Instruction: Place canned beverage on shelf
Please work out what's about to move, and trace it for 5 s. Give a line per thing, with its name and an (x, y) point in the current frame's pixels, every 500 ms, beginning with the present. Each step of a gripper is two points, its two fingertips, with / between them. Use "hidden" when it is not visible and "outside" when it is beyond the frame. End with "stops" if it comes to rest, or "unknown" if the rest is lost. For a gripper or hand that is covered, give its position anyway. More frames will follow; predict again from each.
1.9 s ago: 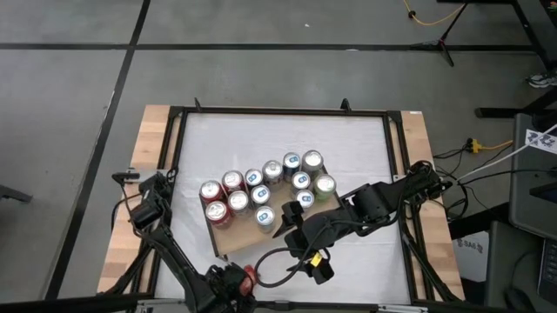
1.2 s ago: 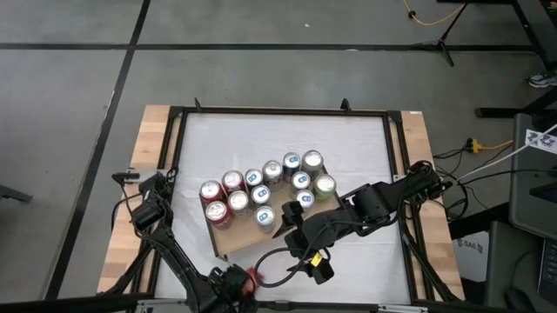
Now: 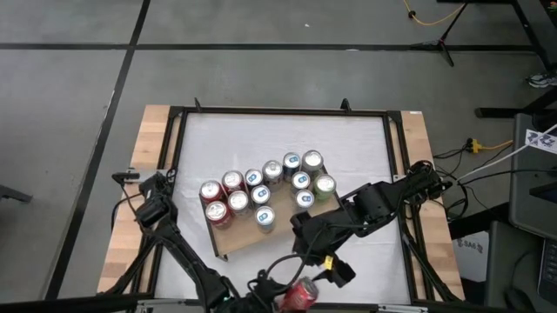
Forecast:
red soda can: (298, 297) (313, 310) (325, 309) (330, 309) (334, 309) (336, 309) (337, 309) (338, 308) (339, 307) stops
robot's left gripper: (296, 289)/(303, 307) (312, 306)/outside (323, 306)/outside (328, 304)/outside (335, 303)/outside (342, 299)/outside (342, 300)/outside (343, 295)/outside stops
robot's right gripper: (312, 280)/(294, 253) (337, 306)/(312, 282) outside/(329, 299) (351, 309)/(326, 293) outside/(324, 301) outside/(323, 304) outside/(327, 303) outside/(327, 302) (348, 311)/(328, 300) (350, 308)/(330, 297) (351, 306)/(331, 295)

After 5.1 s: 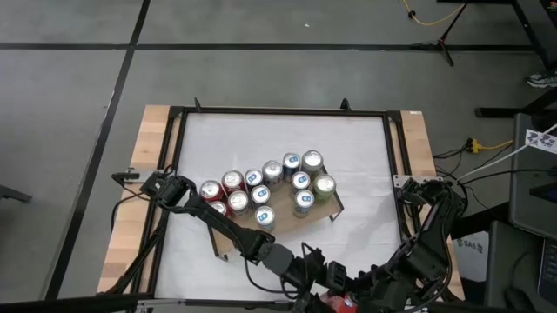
red soda can: (342, 303) (344, 301) (348, 299) (343, 291) (331, 263) hidden hidden hidden hidden hidden (351, 260)
robot's left gripper: (342, 293)/outside (340, 294)/outside (330, 310)/outside outside outside outside outside outside outside stops
robot's right gripper: (351, 306)/(331, 295) (358, 304)/(337, 290) (362, 305)/(341, 291) (356, 293)/(339, 275) (341, 274)/(335, 251) (352, 268)/(354, 248) (353, 268)/(355, 250) (351, 271)/(353, 249) (349, 272)/(351, 247) (349, 272)/(348, 245) (359, 275)/(348, 250)

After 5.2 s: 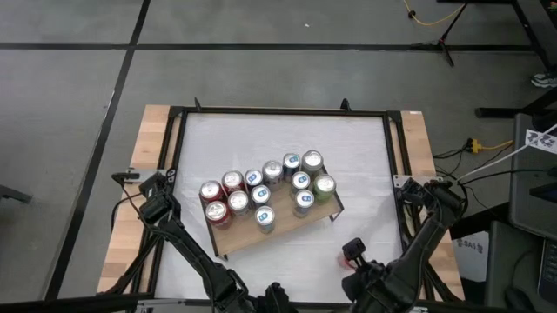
robot's left gripper: outside outside (299, 311)/outside (304, 306)/outside (308, 299)/outside stops
robot's right gripper: (363, 277)/(350, 253) (362, 276)/(348, 253) (365, 272)/(353, 248) (367, 270)/(353, 246) (364, 268)/(351, 246) (371, 271)/(356, 249) (370, 273)/(355, 250) (363, 268)/(349, 244) (359, 266)/(347, 243) stops

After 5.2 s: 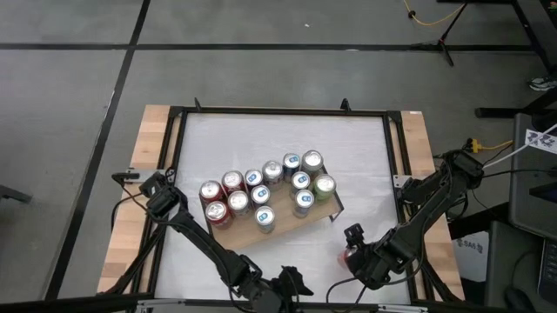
red soda can: (350, 258) (340, 267) (321, 275) (302, 272) (295, 271) (293, 268) (293, 268) (293, 268) hidden hidden (293, 268)
robot's left gripper: (314, 295)/outside (315, 293)/outside (306, 311)/outside outside outside outside outside (297, 301)/outside (318, 274)/(320, 304) (324, 250)/(328, 285) (318, 240)/(324, 274)
robot's right gripper: (358, 268)/(348, 249) (349, 277)/(340, 259) (329, 278)/(321, 260) (302, 281)/(296, 261) (298, 277)/(292, 258) (298, 279)/(290, 256) (299, 279)/(291, 255) (315, 279)/(305, 254) (352, 273)/(343, 243) (374, 251)/(363, 221) (391, 226)/(376, 201)

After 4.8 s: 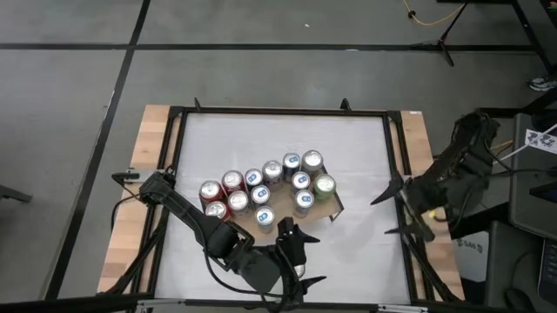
robot's left gripper: (320, 242)/(325, 276) (320, 236)/(326, 269) (323, 228)/(330, 260) (324, 225)/(331, 257) (324, 225)/(331, 257) (323, 225)/(331, 257) (323, 224)/(331, 256) (323, 224)/(332, 255) (320, 224)/(329, 254) (316, 228)/(323, 259) (309, 245)/(313, 276)
robot's right gripper: (384, 236)/(372, 208) (398, 213)/(382, 190) (397, 196)/(387, 169) (381, 191)/(378, 164) (370, 191)/(366, 167) (371, 191)/(367, 167) (361, 202)/(355, 178) (357, 195)/(353, 171) (354, 193)/(351, 170) (352, 194)/(349, 173) (349, 185)/(350, 164)

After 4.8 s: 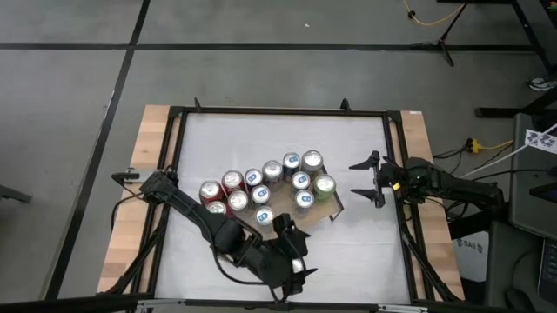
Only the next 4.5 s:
red soda can: (293, 268) (293, 268) hidden hidden hidden hidden hidden hidden (290, 272) (285, 275)
robot's left gripper: (311, 236)/(317, 267) (306, 249)/(310, 280) (304, 252)/(307, 282) (301, 251)/(305, 280) (297, 255)/(301, 282) (295, 256)/(298, 283) (296, 258)/(300, 283) (298, 260)/(300, 279) (296, 264)/(299, 284) (280, 262)/(283, 283)

